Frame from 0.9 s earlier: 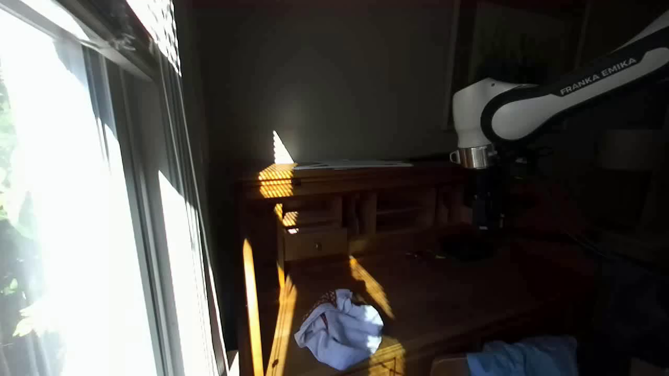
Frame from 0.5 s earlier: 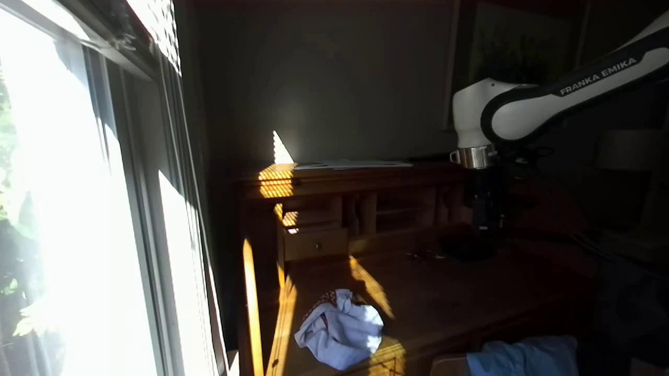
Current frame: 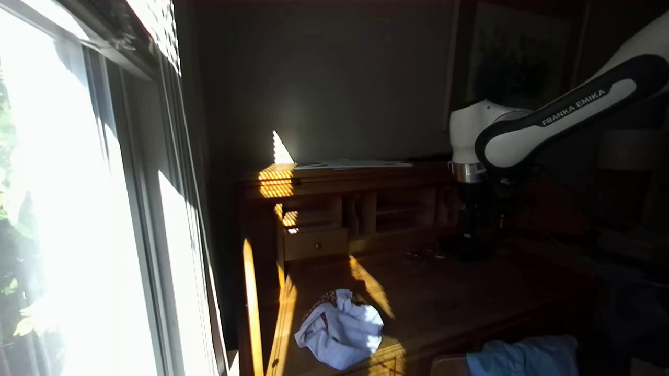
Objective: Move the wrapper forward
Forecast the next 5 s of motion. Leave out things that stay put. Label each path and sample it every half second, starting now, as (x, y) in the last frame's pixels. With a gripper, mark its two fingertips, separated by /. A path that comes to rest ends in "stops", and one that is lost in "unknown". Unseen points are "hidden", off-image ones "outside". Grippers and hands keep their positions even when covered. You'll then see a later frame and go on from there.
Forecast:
gripper: (483, 226)/(470, 242) (463, 238)/(443, 250) (452, 234)/(431, 246) (452, 236)/(431, 248) (439, 243)/(420, 253) (430, 238)/(414, 248) (423, 241)/(408, 254) (424, 243)/(410, 257) (426, 247)/(412, 261) (420, 245)/(407, 258) (415, 251)/(409, 257)

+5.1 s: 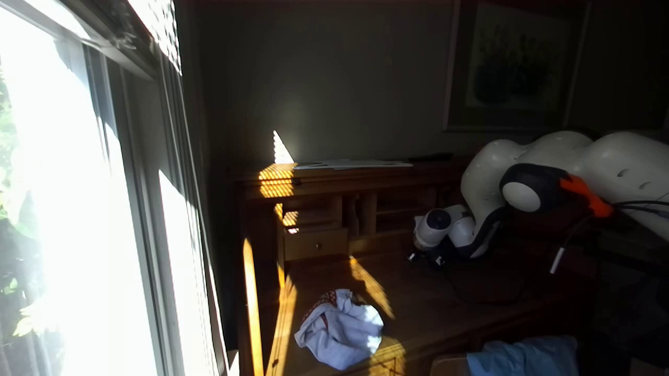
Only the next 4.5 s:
shiny crumpled wrapper: hidden hidden hidden (417, 264) (414, 278) (414, 285) (414, 291) (419, 292) stops
gripper: (415, 252)/(410, 257) (414, 259)/(413, 259) (407, 261)/(407, 261) (405, 265)/(404, 265) (402, 266)/(402, 266) (396, 272)/(396, 272) (397, 285)/(395, 285) (402, 277)/(386, 279) (414, 259)/(386, 259) (418, 242)/(389, 244)

